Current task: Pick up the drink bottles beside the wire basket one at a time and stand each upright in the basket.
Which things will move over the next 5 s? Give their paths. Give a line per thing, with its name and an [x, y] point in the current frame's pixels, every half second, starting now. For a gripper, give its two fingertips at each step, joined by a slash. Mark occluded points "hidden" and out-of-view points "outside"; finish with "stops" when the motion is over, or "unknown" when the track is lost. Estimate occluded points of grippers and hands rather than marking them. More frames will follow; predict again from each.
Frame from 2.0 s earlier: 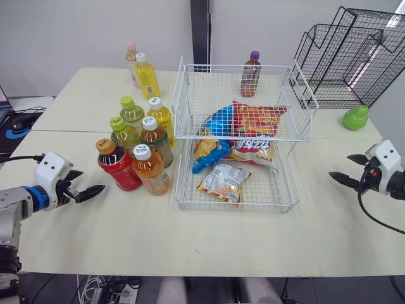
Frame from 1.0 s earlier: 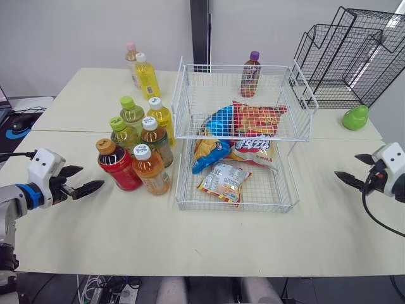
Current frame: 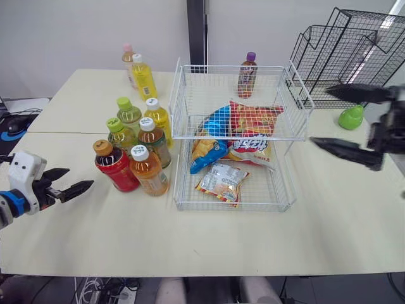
red-label tea bottle with orange cap: [116, 167] [125, 165] [125, 165] [125, 165] [125, 165] [99, 124] [157, 33] [250, 47] [275, 63] [279, 72] [274, 73]
green tea bottle with printed green cap: [125, 143] [133, 140] [133, 140] [133, 140] [133, 140] [134, 139] [138, 137] hidden hidden hidden [131, 139]
pale green bottle with plain green cap: [131, 120] [140, 118] [140, 118] [139, 118] [139, 118] [142, 116] [147, 113] hidden hidden hidden [138, 116]
orange drink bottle with white cap: [149, 172] [156, 170] [156, 170] [155, 170] [155, 170] [158, 169] [161, 167] [157, 169] hidden hidden [155, 169]
dark-green-label tea bottle with white cap: [154, 144] [162, 142] [161, 142] [161, 142] [161, 142] [163, 141] [167, 139] [163, 141] hidden hidden [161, 141]
yellow drink bottle with white cap: [159, 123] [166, 122] [166, 122] [165, 122] [165, 122] [168, 121] [173, 119] [168, 120] hidden hidden [166, 120]
left gripper: [70, 169]/[94, 181] [54, 163]/[85, 174] [85, 139]/[119, 146] [101, 133]/[129, 139] [110, 136]/[127, 141] [83, 81]/[100, 92] outside [285, 5]/[295, 15] [289, 7]/[306, 21] [277, 7]/[299, 23] [188, 15]/[206, 23]
right gripper: [325, 91]/[309, 139] [246, 132]/[252, 180] [240, 132]/[246, 178] [239, 132]/[245, 177] [241, 132]/[247, 179] [264, 112]/[262, 158] [307, 108]/[290, 150] [329, 101]/[297, 137] [328, 102]/[294, 135] [323, 104]/[289, 135] [310, 103]/[282, 136]

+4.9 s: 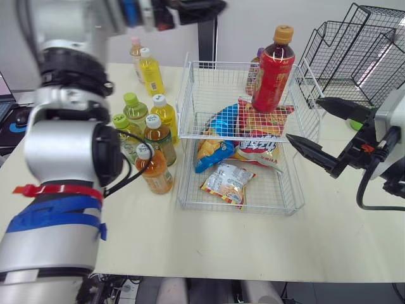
red-label tea bottle with orange cap: [273, 73] [278, 75] [282, 77] [282, 77] [281, 77] [281, 77] [286, 78] [289, 78] [285, 77] [284, 77] [282, 78]
green tea bottle with printed green cap: [130, 139] [135, 138] [140, 137] [140, 137] [140, 137] [136, 137] [132, 101] [186, 39] [241, 49] [253, 70] [251, 72]
pale green bottle with plain green cap: [137, 116] [143, 115] [148, 114] [148, 114] [148, 114] [147, 114] [151, 114] [152, 114] hidden hidden hidden
orange drink bottle with white cap: [154, 170] [159, 168] [163, 167] [163, 167] [162, 167] [162, 167] [165, 166] [165, 166] [163, 167] stops
dark-green-label tea bottle with white cap: [160, 141] [165, 140] [169, 139] [169, 139] [168, 139] [167, 139] [171, 138] [172, 139] [168, 140] stops
yellow drink bottle with white cap: [165, 120] [170, 120] [173, 120] [173, 120] [173, 120] [173, 120] [176, 119] [177, 119] [174, 119] stops
left gripper: [212, 0]/[227, 4] [94, 73]/[120, 97] [91, 124]/[116, 139] [104, 115]/[130, 127] [119, 110]/[142, 118] [128, 110]/[144, 116] [121, 64]/[137, 73] outside [263, 23]/[276, 35] [244, 18]/[259, 32] [212, 9]/[230, 27]
right gripper: [316, 101]/[285, 134] [289, 108]/[271, 145] [273, 121]/[259, 160] [264, 128]/[249, 168] [256, 132]/[241, 174] [258, 128]/[243, 170] [291, 114]/[268, 155] [322, 114]/[291, 150] [334, 117]/[297, 148] [333, 115]/[296, 146] [323, 114]/[289, 147]

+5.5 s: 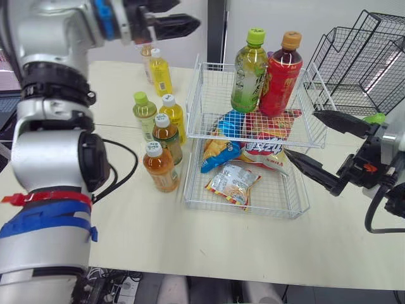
green tea bottle with printed green cap: [249, 73] [257, 75] [257, 75] [256, 75] [256, 75] [257, 74] [255, 74] [249, 72] [249, 72] [247, 72] [246, 73]
pale green bottle with plain green cap: [147, 116] [154, 115] [154, 115] [154, 115] [153, 115] [131, 93] [167, 38] [213, 31] [217, 65] stops
left gripper: [180, 1]/[201, 23] [116, 72]/[139, 87] [130, 81]/[153, 91] [144, 87]/[162, 94] [150, 89]/[162, 94] [124, 59]/[136, 66] [150, 10]/[163, 12] [218, 0]/[232, 0] [225, 16]/[238, 27] [215, 11]/[238, 25] [155, 0]/[175, 4]
right gripper: [313, 113]/[283, 149] [264, 131]/[244, 173] [260, 132]/[239, 172] [258, 132]/[237, 172] [258, 131]/[236, 170] [265, 126]/[244, 167] [292, 118]/[268, 156] [302, 117]/[273, 152] [302, 113]/[273, 147] [304, 111]/[273, 144] [302, 106]/[276, 142]

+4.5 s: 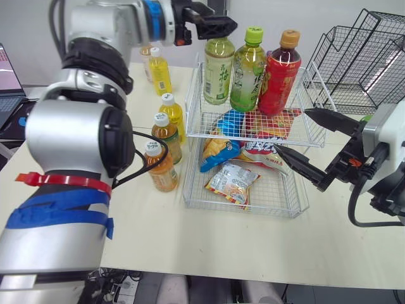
red-label tea bottle with orange cap: [279, 77] [277, 77] [283, 78] [282, 80] [280, 80] [280, 79] [285, 79] stops
green tea bottle with printed green cap: [247, 72] [246, 73] [252, 74] [252, 75] [249, 75] [249, 75] [253, 74] stops
pale green bottle with plain green cap: [218, 65] [217, 66] [223, 67] [224, 68] [221, 68] [221, 68] [225, 67] stops
orange drink bottle with white cap: [161, 167] [159, 167] [164, 165] [165, 165] [164, 166] [161, 159] [164, 130] [214, 92] [259, 88] [278, 96] [283, 97]
left gripper: [215, 11]/[238, 25] [155, 0]/[175, 4] [132, 94]/[149, 110] [140, 132]/[163, 148] [156, 136]/[177, 145] [156, 130]/[172, 138] [161, 82]/[176, 94] [222, 33]/[236, 45] [274, 37]/[287, 50] [297, 50]/[310, 67] [271, 52]/[284, 70]
right gripper: [304, 111]/[273, 144] [302, 106]/[276, 142] [276, 130]/[264, 172] [265, 145]/[258, 190] [264, 149]/[257, 196] [269, 139]/[261, 185] [284, 128]/[270, 169] [302, 126]/[282, 161] [334, 124]/[308, 159] [347, 126]/[318, 163] [333, 129]/[306, 167]

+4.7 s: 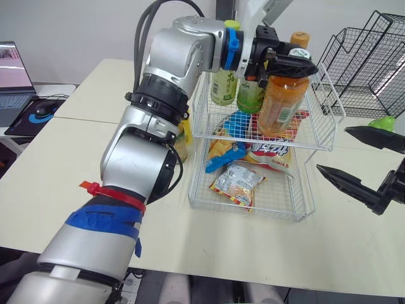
dark-green-label tea bottle with white cap: [173, 139] [171, 139] [170, 140] [170, 140] [172, 140] [173, 139] [165, 126] [146, 72] [205, 69] [237, 75] [251, 89]
left gripper: [306, 52]/[318, 69] [247, 51]/[262, 70] [188, 51]/[205, 71] [143, 57]/[163, 77] [152, 91]/[177, 103] [161, 110]/[186, 118] [157, 95]/[171, 100] [135, 22]/[151, 32] [209, 14]/[223, 25] [247, 22]/[261, 35] [263, 41]/[277, 57]
right gripper: [345, 129]/[316, 165] [324, 130]/[299, 169] [304, 130]/[282, 173] [283, 131]/[265, 176] [263, 136]/[248, 179] [254, 137]/[242, 180] [261, 135]/[247, 177] [291, 126]/[273, 166] [301, 124]/[280, 164] [307, 122]/[285, 161] [312, 120]/[287, 158]

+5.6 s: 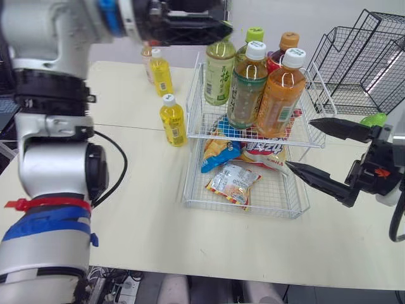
yellow drink bottle with white cap: [173, 121] [176, 120] [178, 120] [177, 121] [174, 122] [170, 123] [174, 107] [187, 66] [201, 25] [208, 48] [215, 71]
left gripper: [220, 1]/[233, 29] [110, 34]/[137, 54] [105, 101]/[131, 115] [142, 88]/[166, 99] [151, 91]/[169, 101] [159, 94]/[173, 102] [164, 96]/[175, 103] outside outside outside outside
right gripper: [309, 122]/[285, 161] [302, 112]/[282, 152] [294, 124]/[275, 163] [271, 139]/[251, 177] [275, 137]/[252, 175] [278, 135]/[254, 172] [283, 133]/[257, 169] [289, 129]/[263, 166] [295, 125]/[268, 163] [295, 123]/[268, 160] [295, 121]/[268, 158]

